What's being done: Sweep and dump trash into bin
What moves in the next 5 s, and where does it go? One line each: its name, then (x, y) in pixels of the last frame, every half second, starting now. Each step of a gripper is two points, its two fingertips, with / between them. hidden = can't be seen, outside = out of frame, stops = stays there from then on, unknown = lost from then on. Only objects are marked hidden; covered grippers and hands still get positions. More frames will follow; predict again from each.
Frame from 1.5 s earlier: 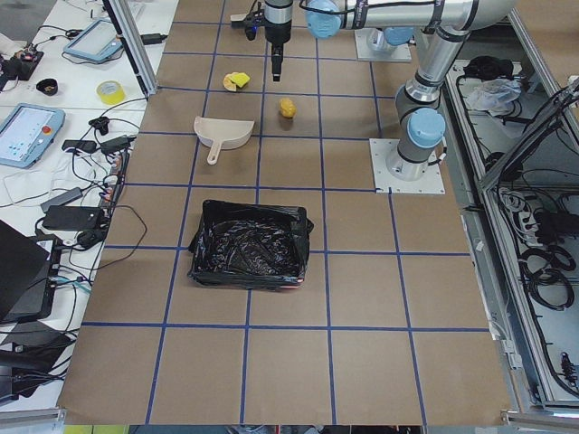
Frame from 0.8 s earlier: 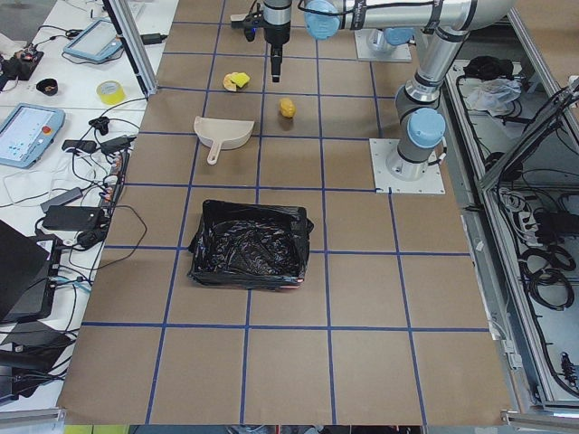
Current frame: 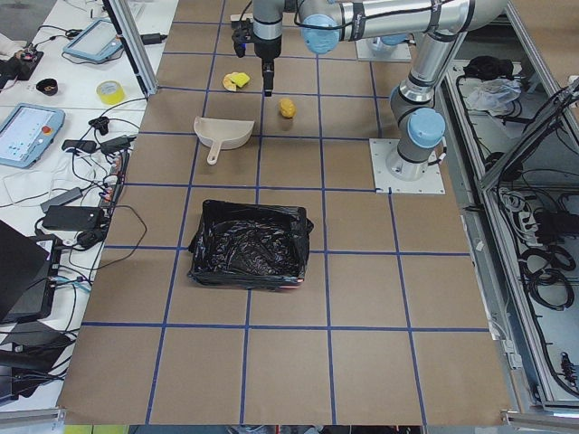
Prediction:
robot's left gripper: (268, 96)/(267, 77) (268, 110)/(254, 93) (250, 121)/(227, 109) (225, 137)/(200, 129) (215, 152)/(192, 145) (216, 155)/(193, 147) (215, 148)/(192, 140) (221, 146)/(198, 140) (225, 151)/(202, 146) (225, 153)/(203, 149) (220, 153)/(211, 151)
robot's right gripper: outside outside (285, 4)/outside (283, 14)/(279, 4) (282, 17)/(279, 8) (282, 19)/(279, 11) (280, 16)/(278, 10) stops

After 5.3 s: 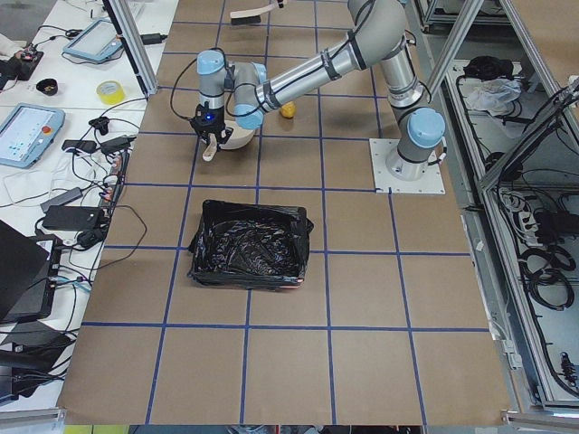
beige dustpan: (226, 134) (226, 125) (226, 117) (225, 114) (224, 112) (223, 112) (223, 117) (222, 119) stops
hand brush with black bristles: (252, 14) (254, 28) (256, 42) hidden hidden hidden hidden hidden hidden hidden (240, 92)
robot's left gripper: (216, 150)/(207, 148) (214, 134)/(205, 132) (221, 130)/(213, 128) (226, 130)/(218, 130) (222, 131)/(214, 131) (222, 131)/(214, 131) (221, 133)/(212, 133) stops
robot's right gripper: (281, 9)/(280, 6) (281, 28)/(281, 24) (283, 45)/(284, 41) (286, 56)/(286, 52) (284, 67)/(285, 63) (281, 75)/(282, 71) (280, 76)/(281, 72) (279, 76)/(280, 72) (276, 80)/(276, 76) (271, 91)/(271, 88) (267, 91)/(266, 88)

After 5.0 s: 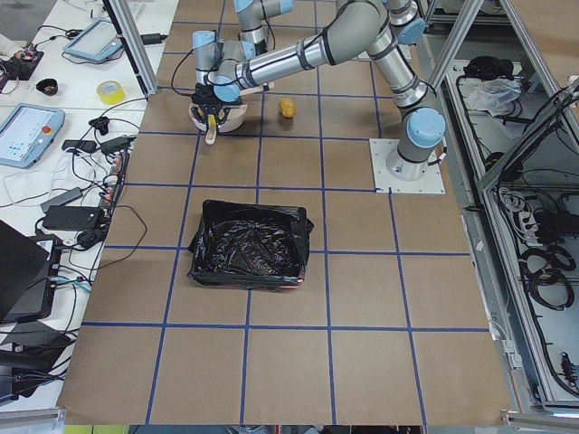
beige dustpan: (218, 118) (219, 114) (222, 110) (250, 122) (275, 133) (273, 138) (272, 138) (271, 134) stops
hand brush with black bristles: (240, 92) hidden hidden hidden hidden hidden hidden hidden hidden hidden (275, 115)
yellow sponge piece: (214, 118) (214, 114) (216, 112) (241, 125) (264, 138) (268, 141) (271, 140) (270, 135) stops
pale curved bread piece: (204, 111) (205, 108) (207, 105) (233, 118) (257, 130) (258, 134) (258, 134) (258, 128) stops
golden oval bread roll: (287, 108) (287, 108) (287, 108) hidden hidden hidden (287, 108) (286, 109) (284, 115) (283, 121) (281, 125)
robot's left gripper: (217, 135)/(208, 135) (217, 131)/(209, 131) (221, 132)/(212, 132) (241, 142)/(232, 141) (269, 156)/(260, 155) (276, 160)/(268, 160) (276, 152)/(267, 152) stops
robot's right gripper: (267, 91)/(266, 88) (277, 69)/(277, 66) (301, 52)/(301, 48) (325, 61)/(326, 57) (334, 76)/(336, 72) (333, 89)/(335, 85) (330, 94)/(332, 91) (327, 100)/(329, 96) (321, 111)/(323, 107) (311, 121)/(312, 118) (308, 123)/(309, 119)

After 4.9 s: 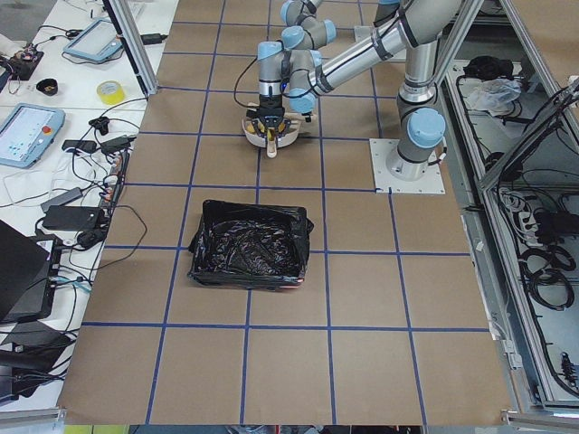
beige dustpan: (271, 134) (269, 132) (268, 130) (264, 127) (259, 123) (254, 119) (247, 135) (239, 152) (231, 168) (229, 191) (225, 212)
hand brush with black bristles: (276, 117) (272, 111) (269, 105) (262, 89) (251, 63) (240, 36) (242, 30) (245, 24) (248, 19) stops
yellow sponge piece: (269, 135) (267, 133) (265, 131) (261, 127) (255, 122) (249, 116) (240, 133) (230, 150) (221, 167) hidden hidden
pale curved bread piece: (257, 128) (255, 127) (254, 126) (251, 122) (245, 116) (240, 110) (230, 127) (220, 145) (210, 162) (208, 184) (207, 202)
golden oval bread roll: (281, 126) (280, 124) (278, 123) (275, 119) (271, 112) (266, 105) (261, 126) (256, 147) (251, 168) (247, 192) (245, 214)
robot's left gripper: (275, 149)/(267, 149) (272, 145)/(263, 145) (271, 146)/(262, 146) (270, 145)/(262, 145) (270, 146)/(262, 146) (263, 141)/(254, 141) (246, 137)/(236, 137) (233, 156)/(223, 156) (234, 196)/(222, 196) (224, 235)/(212, 233) (215, 244)/(203, 241)
robot's right gripper: (308, 123)/(309, 120) (306, 115)/(306, 111) (304, 108)/(304, 103) (304, 107)/(304, 102) (290, 80)/(290, 75) (273, 46)/(273, 41) (266, 24)/(267, 20) (268, 19)/(269, 15) (274, 18)/(274, 15) stops

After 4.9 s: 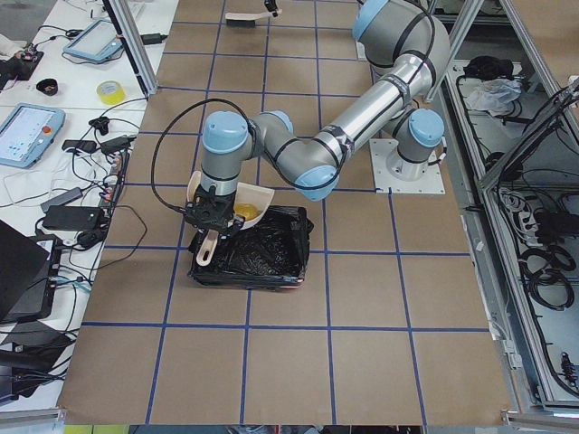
beige dustpan: (227, 210) (219, 221) (212, 233) (203, 242) (193, 240) (191, 217) (197, 176) (204, 153) (212, 143) (219, 135) (217, 135)
yellow sponge piece: hidden hidden hidden (208, 234) (223, 254) (231, 264) stops
pale curved bread piece: (206, 201) (210, 208) (213, 216) (216, 223) (219, 228) stops
golden oval bread roll: (244, 212) (248, 221) (252, 231) (258, 238) (271, 236) (277, 235) stops
robot's left gripper: (218, 242)/(206, 239) (201, 255)/(190, 249) (185, 255)/(174, 247) (166, 249)/(157, 239) (157, 245)/(148, 233) (158, 230)/(149, 219) (163, 179)/(153, 171) (196, 145)/(187, 140) (213, 152)/(203, 150) (217, 156)/(208, 155) (214, 158)/(206, 157)
robot's right gripper: (276, 18)/(276, 15) (273, 18)/(274, 7) outside outside outside outside outside outside outside outside outside

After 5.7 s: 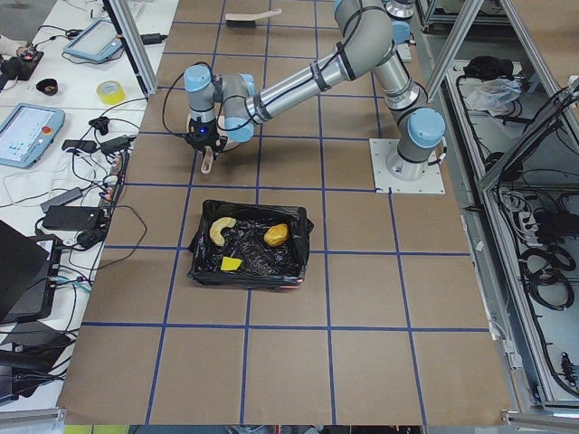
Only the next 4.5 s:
robot's left gripper: (215, 160)/(206, 159) (218, 159)/(209, 158) (215, 161)/(207, 160) (212, 163)/(203, 161) (213, 161)/(202, 160) (213, 143)/(202, 140) (212, 117)/(205, 110) (235, 90)/(227, 75) (255, 78)/(249, 60) (261, 76)/(259, 57)

